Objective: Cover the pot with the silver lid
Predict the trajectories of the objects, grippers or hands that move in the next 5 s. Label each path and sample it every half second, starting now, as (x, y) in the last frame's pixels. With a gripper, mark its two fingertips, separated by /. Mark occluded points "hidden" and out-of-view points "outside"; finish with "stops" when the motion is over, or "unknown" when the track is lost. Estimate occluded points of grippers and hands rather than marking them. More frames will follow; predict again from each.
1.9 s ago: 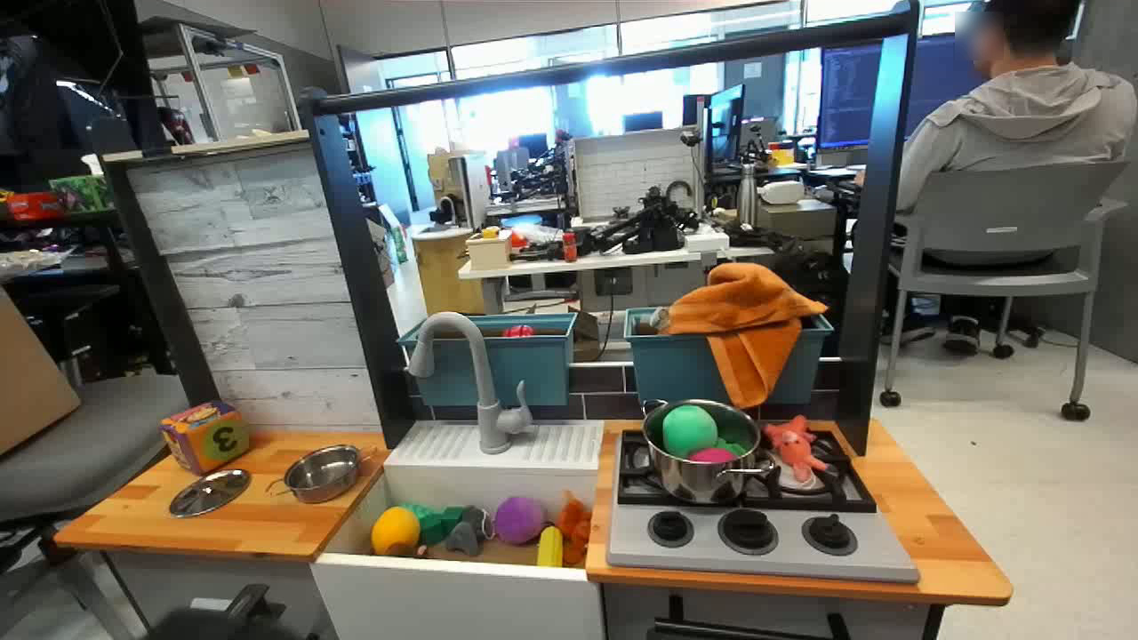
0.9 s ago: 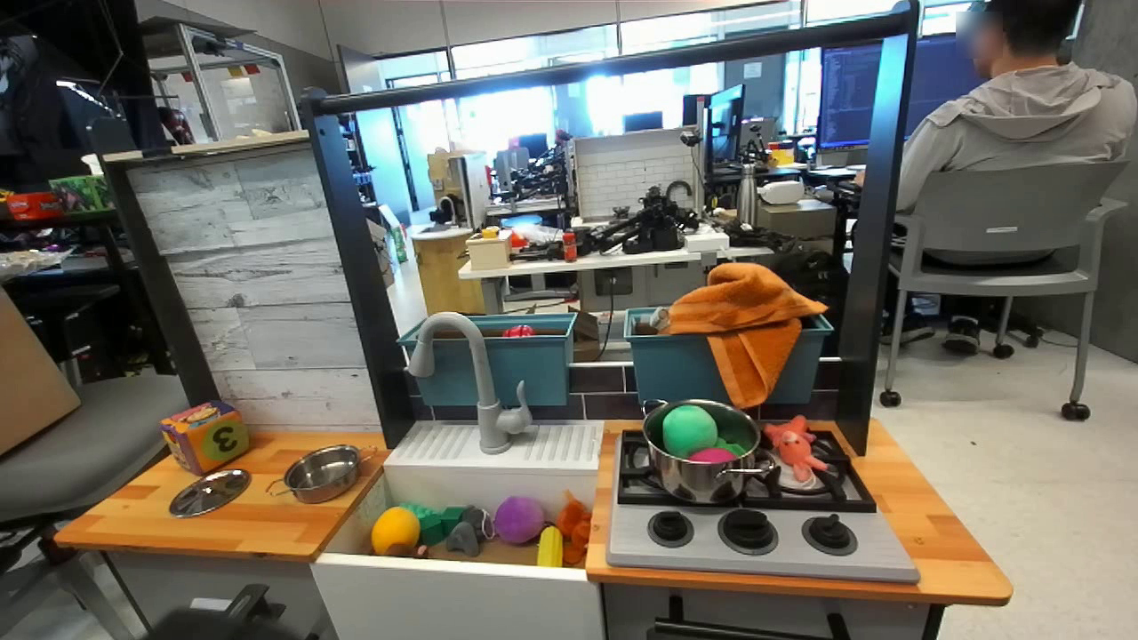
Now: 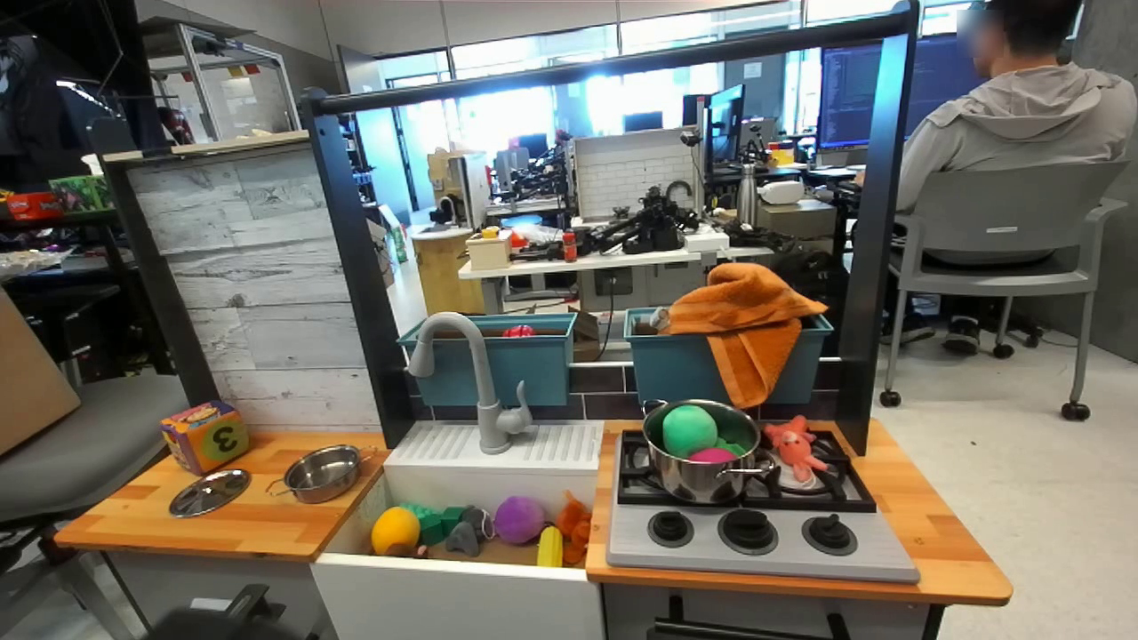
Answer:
gripper: outside outside outside outside (108, 1)/outside (113, 132)/(11, 157) (151, 203)/(54, 240) (137, 293)/(24, 331) (188, 357)/(88, 401) (232, 428)/(154, 481) (202, 486)/(121, 547)

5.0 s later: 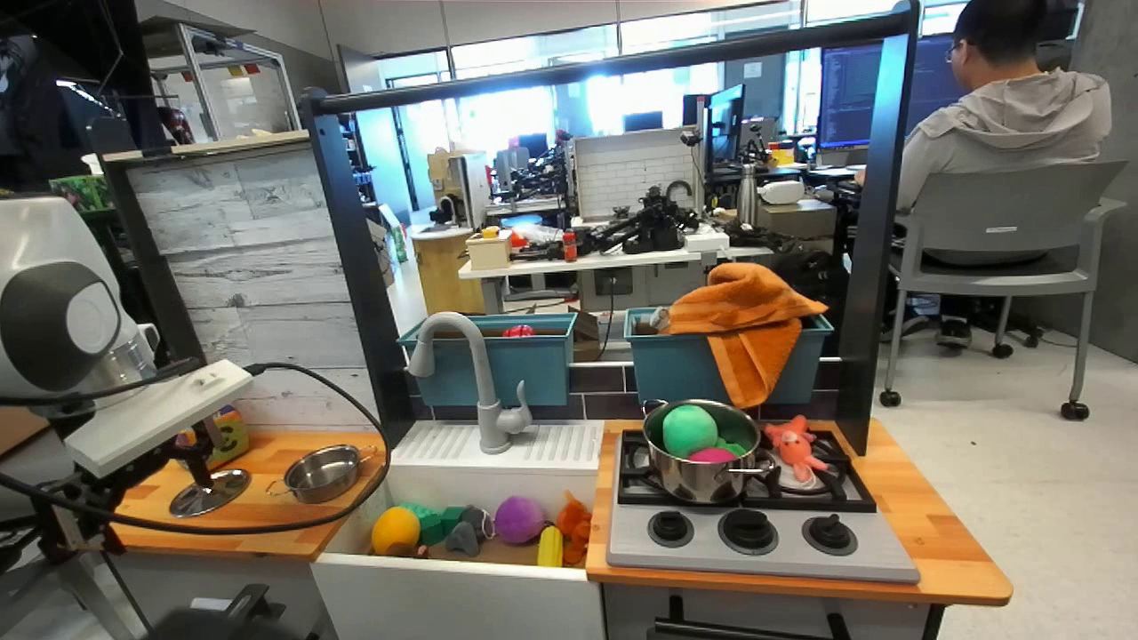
silver pot lid: (210, 492) (210, 492) (210, 492) (210, 492) (210, 492) (210, 492) (215, 488) (223, 481) (216, 485) (209, 485) (207, 466)
gripper: (202, 486)/(121, 547) (201, 487)/(120, 547) (144, 480)/(70, 541) (210, 423)/(159, 474) (236, 452)/(186, 501) (229, 474)/(181, 523) (221, 471)/(177, 517) (225, 470)/(193, 501) (217, 478)/(206, 488) (218, 475)/(207, 484) (196, 459)/(184, 469)

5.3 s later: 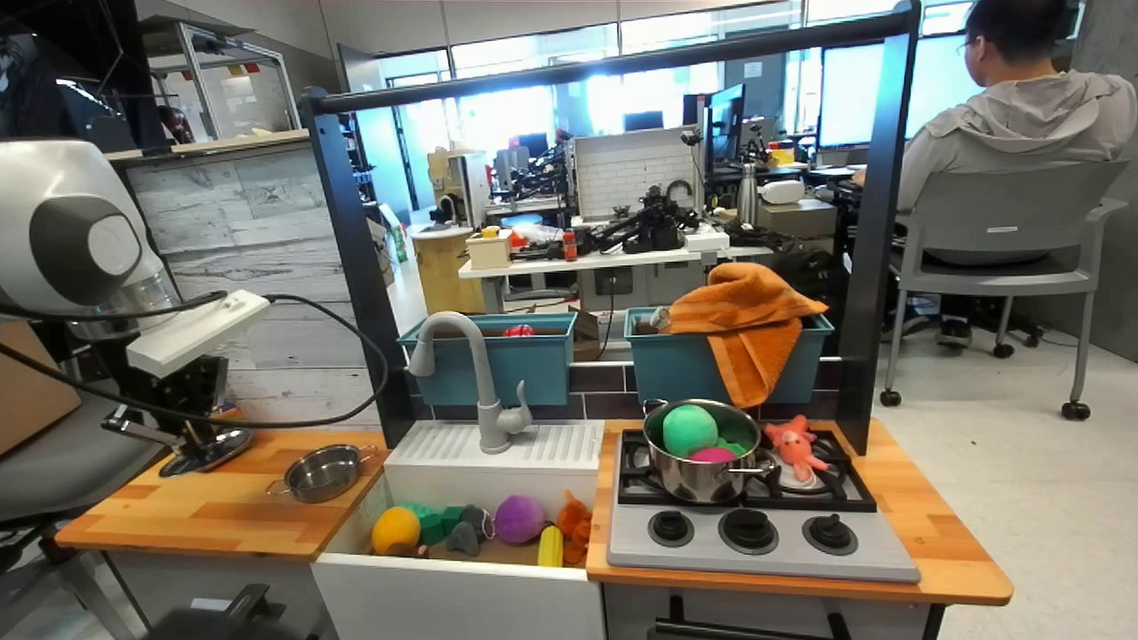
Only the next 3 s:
silver pot lid: (206, 452) (341, 402) (333, 457) (302, 466) (316, 464) stops
gripper: (206, 444)/(194, 454) (344, 388)/(336, 398) (335, 443)/(325, 453) (300, 453)/(289, 463) (315, 452)/(305, 462) (324, 450)/(312, 461) (328, 441)/(289, 475)

